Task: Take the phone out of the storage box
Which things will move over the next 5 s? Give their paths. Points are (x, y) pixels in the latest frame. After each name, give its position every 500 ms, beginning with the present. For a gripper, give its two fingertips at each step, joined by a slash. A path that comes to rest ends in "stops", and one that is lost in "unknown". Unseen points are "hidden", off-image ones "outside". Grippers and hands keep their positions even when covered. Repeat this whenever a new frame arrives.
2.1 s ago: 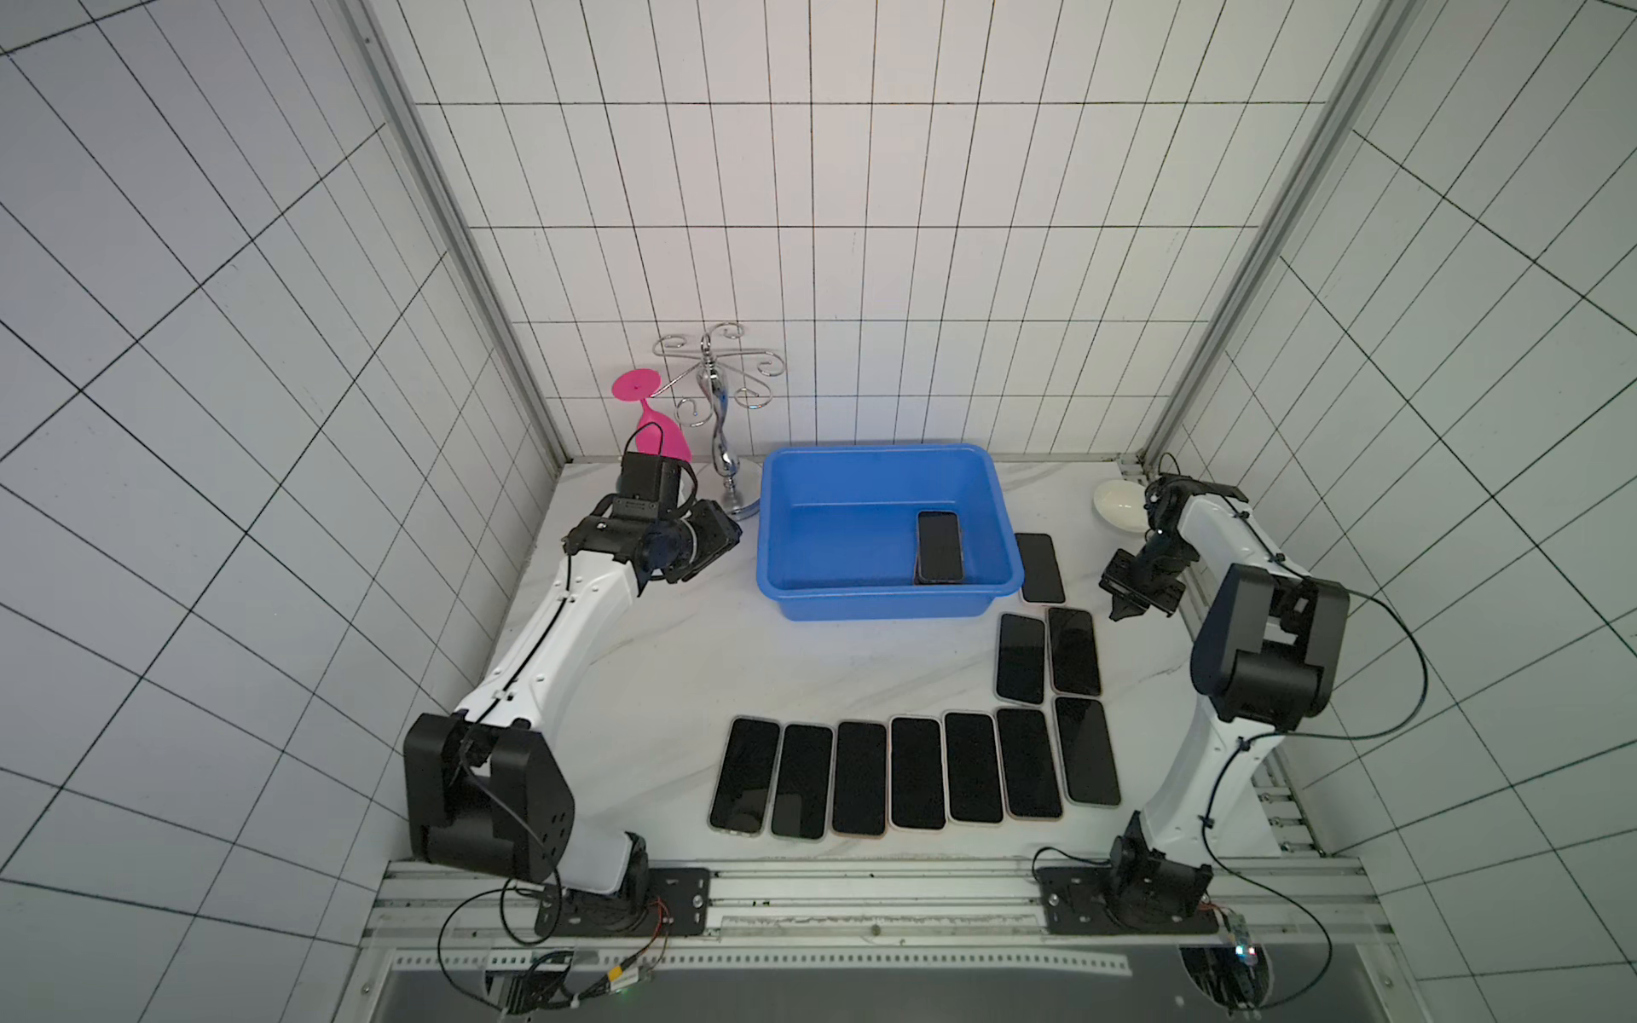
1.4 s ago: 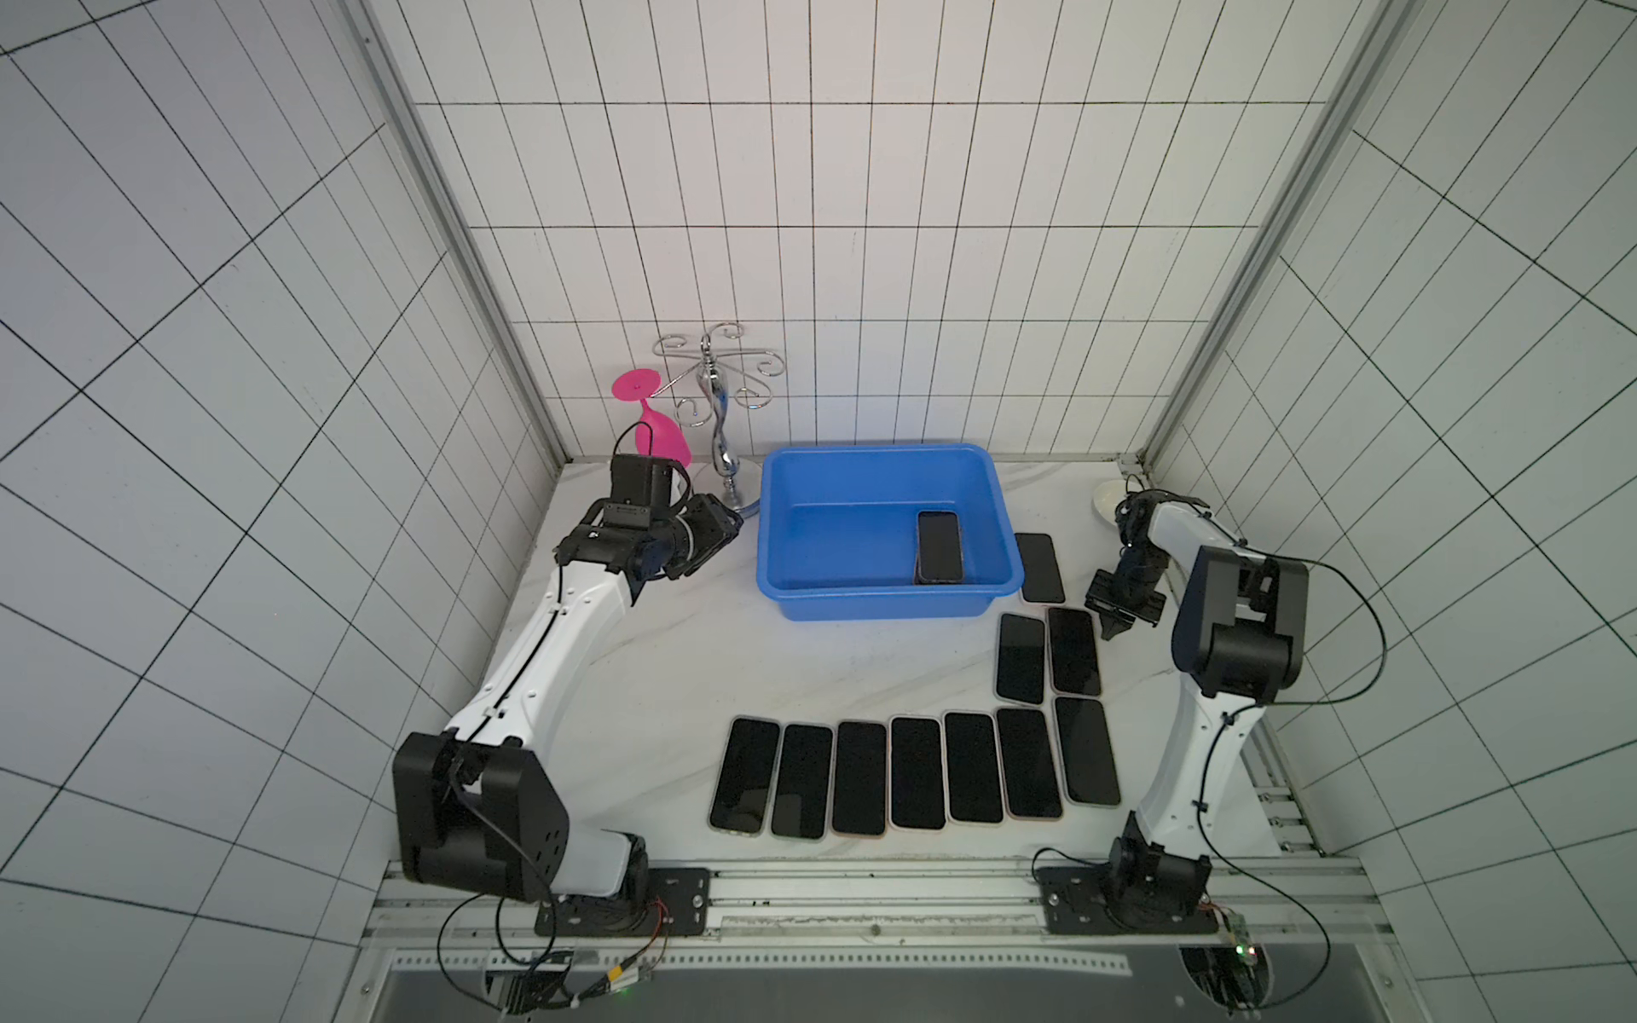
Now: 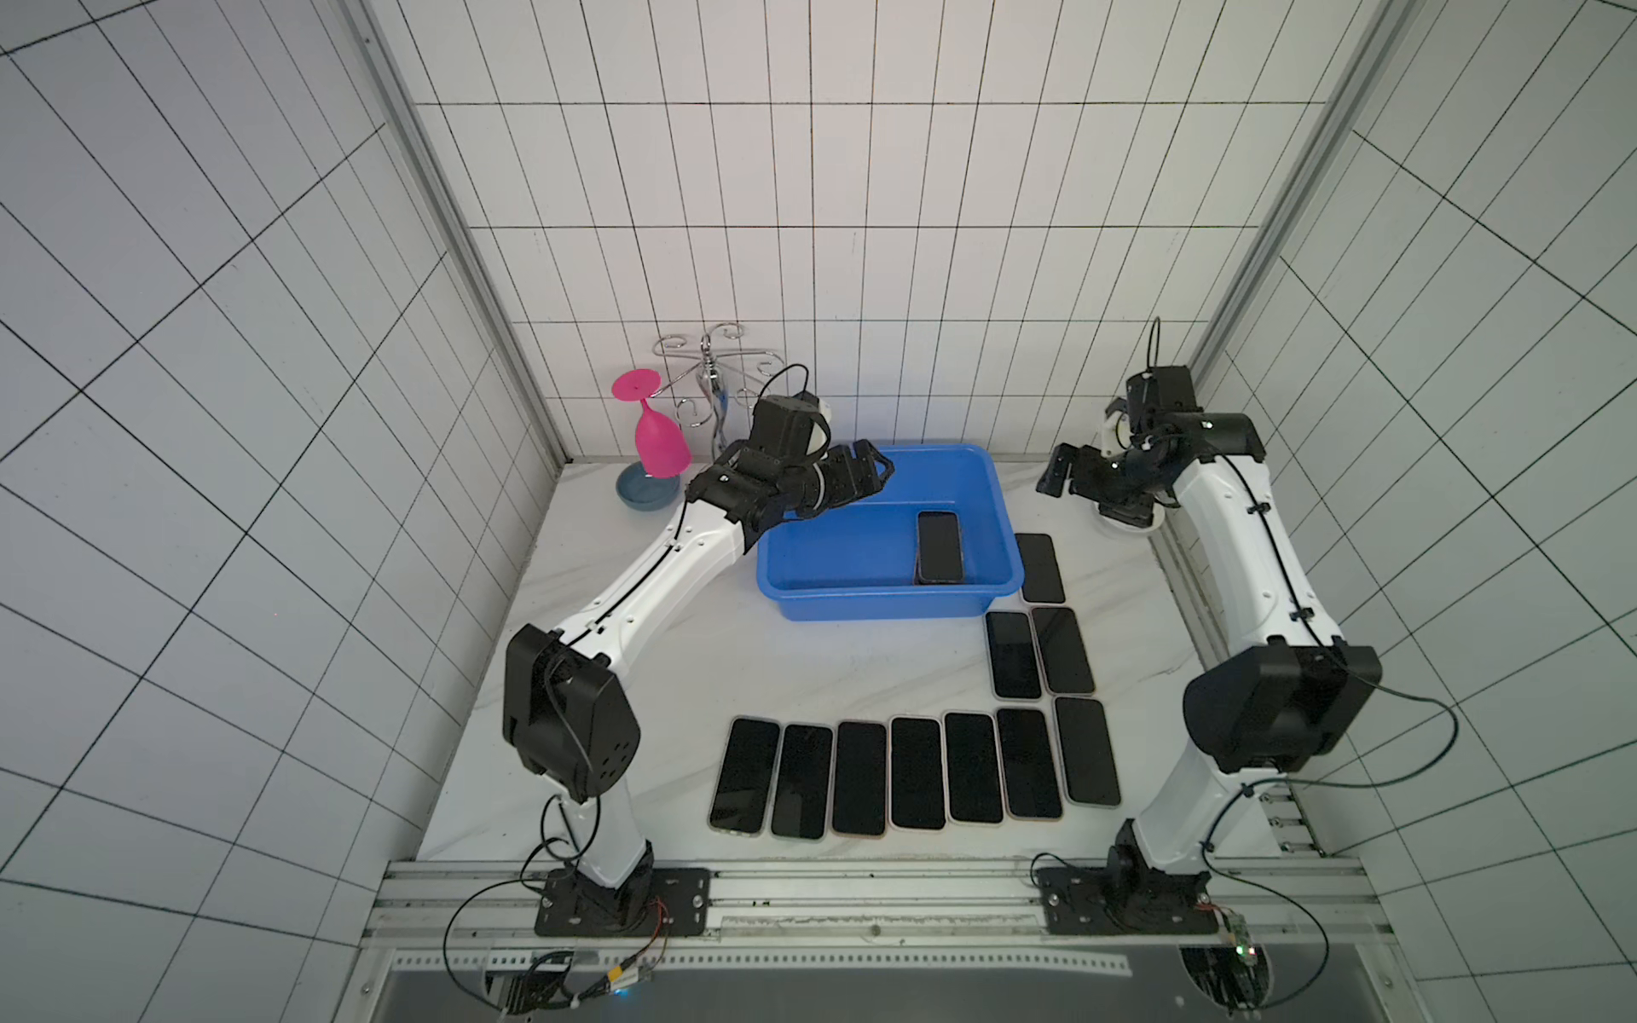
black phone with silver edge: (939, 547) (939, 547) (939, 547) (939, 547) (941, 545) (941, 514) (939, 530) (937, 540) (937, 541) (944, 527) (952, 492)
robot's left gripper: (843, 484)/(890, 465) (753, 489)/(800, 464) (733, 527)/(781, 501) (728, 540)/(775, 515) (726, 541)/(773, 516) (737, 525)/(782, 500) (773, 519)/(812, 492) (769, 528)/(807, 501) (769, 529)/(807, 501) (769, 529)/(808, 501) (813, 462)/(842, 428)
robot's right gripper: (1038, 488)/(1098, 510) (901, 499)/(957, 505) (909, 531)/(963, 533) (913, 545)/(964, 544) (919, 549)/(961, 549) (919, 505)/(964, 508) (918, 515)/(961, 519) (917, 544)/(958, 546) (919, 542)/(959, 545) (923, 525)/(965, 529) (930, 491)/(974, 498)

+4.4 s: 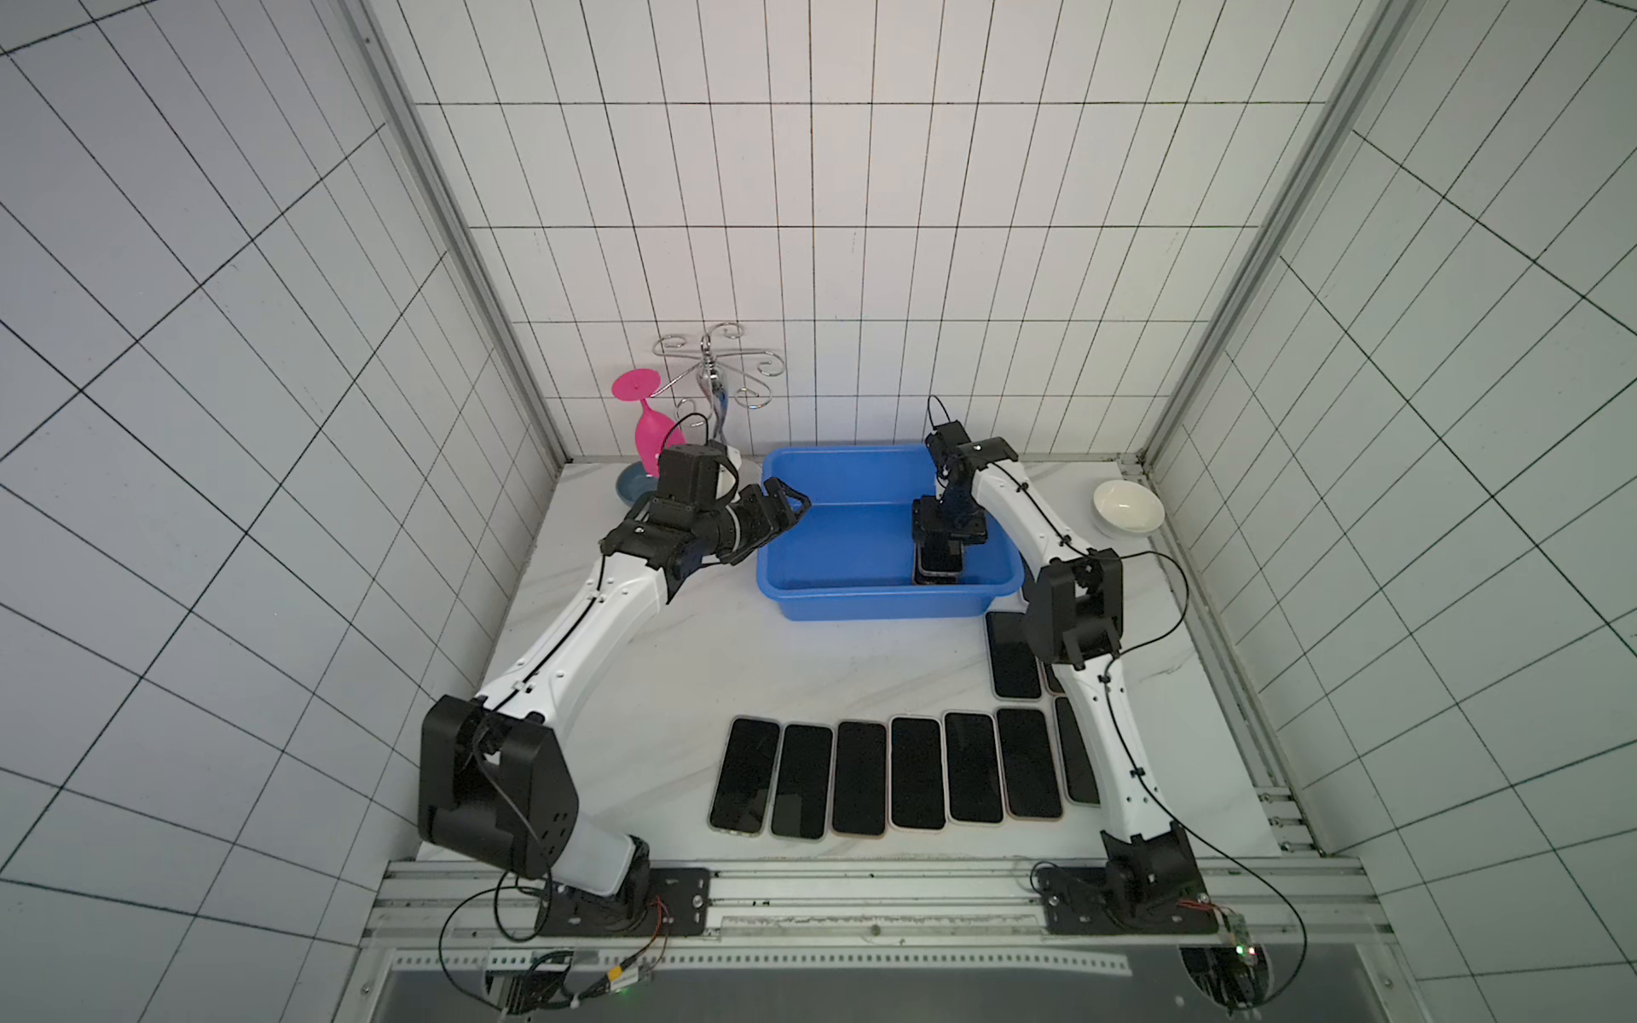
black phone with silver edge: (941, 537) (954, 488) (944, 504) (923, 514) (898, 524) (830, 595) (865, 653) (914, 662) (945, 646) (958, 647) (964, 657)
robot's left gripper: (769, 529)/(807, 502) (804, 471)/(834, 438) (852, 468)/(879, 434) (879, 494)/(907, 460) (891, 491)/(894, 488) (817, 533)/(820, 529) (857, 636)/(861, 634) (910, 610)/(915, 608) (943, 604)/(947, 603) (958, 607)/(962, 605) (961, 617)/(966, 616)
robot's right gripper: (921, 536)/(963, 539) (932, 485)/(976, 492) (920, 504)/(962, 513) (894, 509)/(935, 518) (872, 519)/(913, 530) (943, 483)/(989, 510) (940, 525)/(986, 552) (962, 556)/(1008, 583) (978, 562)/(1023, 590) stops

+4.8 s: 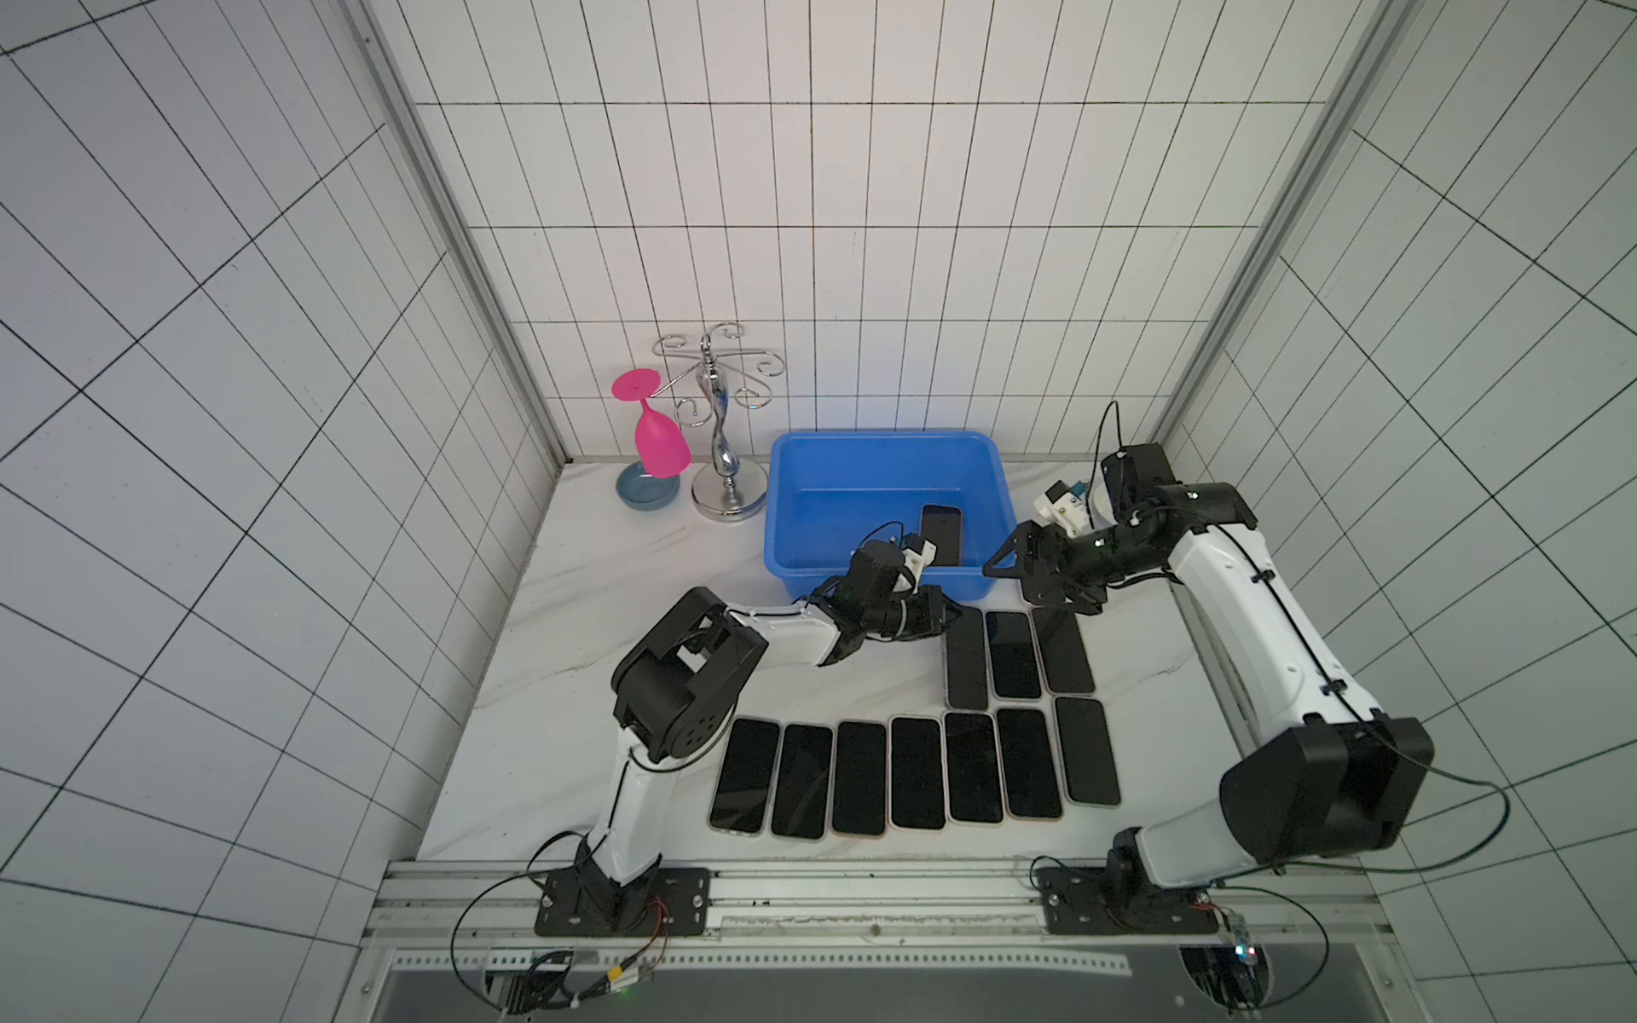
robot's left gripper: (963, 617)/(967, 616) (959, 617)/(964, 616) (956, 616)/(966, 614) (949, 616)/(972, 611) (935, 621)/(975, 613) (888, 630)/(939, 618) (876, 567)/(932, 555) (792, 555)/(845, 536) (767, 568)/(817, 547) (760, 576)/(808, 554) (755, 576)/(802, 554)
robot's right gripper: (985, 571)/(1030, 599) (986, 576)/(1032, 604) (991, 581)/(1035, 609) (993, 580)/(1038, 608) (994, 579)/(1038, 607) (994, 577)/(1039, 606) (998, 571)/(1044, 600) (916, 488)/(974, 498) (915, 546)/(969, 548) stops

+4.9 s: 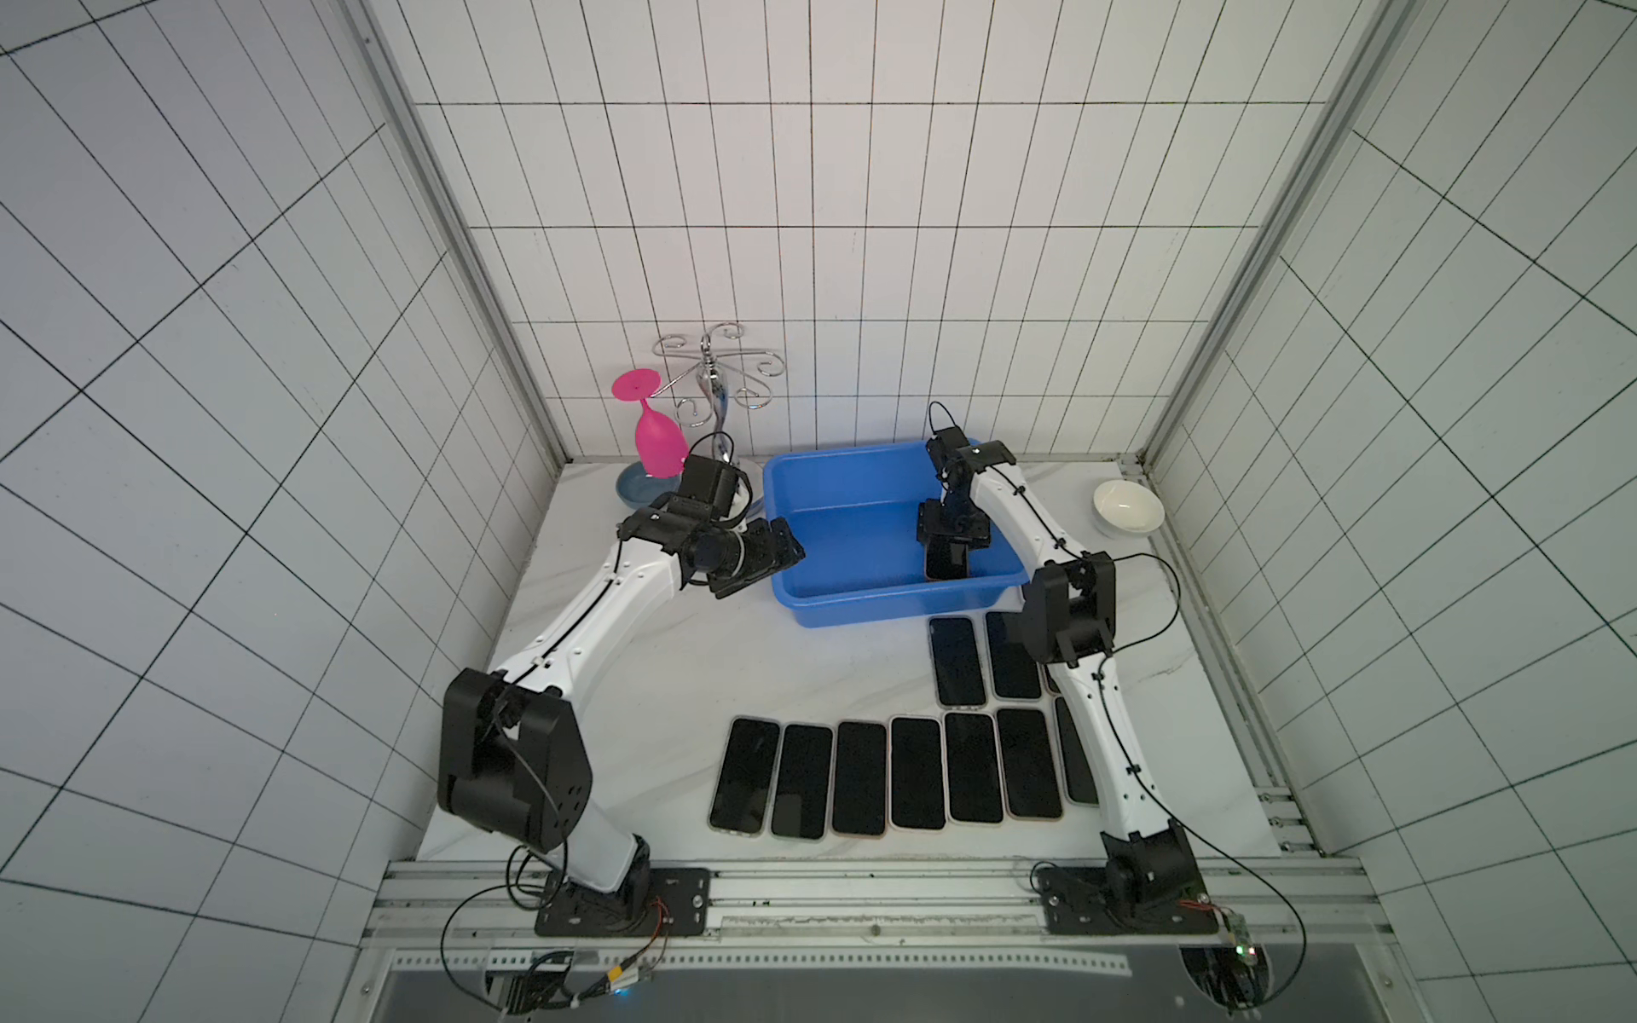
black phone with pink edge: (946, 545) (942, 492) (928, 506) (916, 551) (905, 570) (867, 616) (829, 661) (842, 670) (867, 662) (899, 647) (910, 653)
robot's left gripper: (755, 576)/(803, 554) (757, 525)/(800, 497) (832, 468)/(867, 437) (860, 518)/(897, 493) (889, 530)/(892, 528) (827, 526)/(831, 523) (808, 611)/(812, 608) (828, 634)/(832, 632) (856, 629)/(861, 627) (891, 613)/(895, 612) (901, 620)/(912, 618)
robot's right gripper: (927, 541)/(967, 546) (918, 482)/(960, 492) (898, 508)/(942, 512) (887, 544)/(931, 545) (876, 560)/(921, 560) (898, 548)/(956, 547) (913, 642)/(965, 603) (908, 622)/(954, 581) (915, 583)/(971, 557) (934, 586)/(994, 566) (944, 591)/(1004, 573)

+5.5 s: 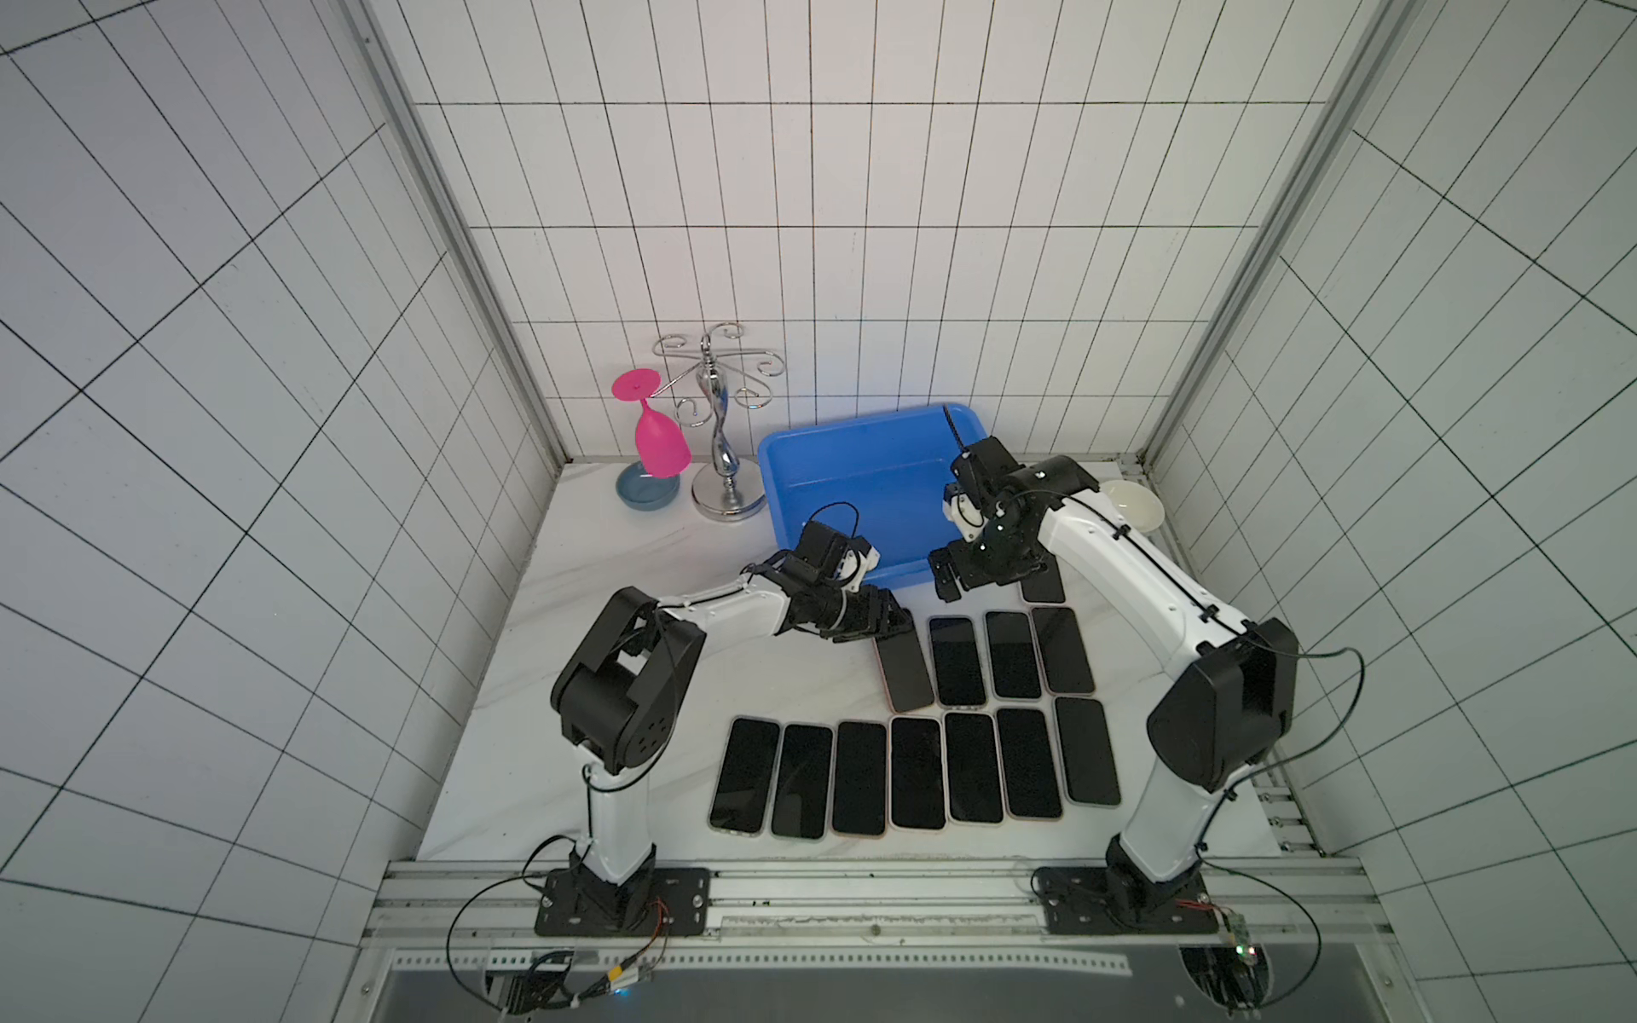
robot's left gripper: (879, 632)/(910, 627) (847, 634)/(896, 625) (817, 645)/(835, 640) (837, 670)/(838, 670) (869, 662)/(870, 661) (874, 658)/(875, 657) (856, 663)/(871, 658) (819, 628)/(846, 621) (571, 624)/(631, 586) (588, 612)/(646, 586) (593, 595)/(652, 572)
robot's right gripper: (942, 592)/(1003, 575) (940, 597)/(1001, 581) (939, 592)/(1001, 577) (968, 564)/(1033, 563) (1009, 579)/(1075, 588) (1010, 592)/(1074, 600) (1012, 597)/(1077, 604) (1065, 586)/(1134, 599) (1091, 635)/(1160, 655) (1079, 599)/(1142, 615) (1082, 594)/(1145, 610)

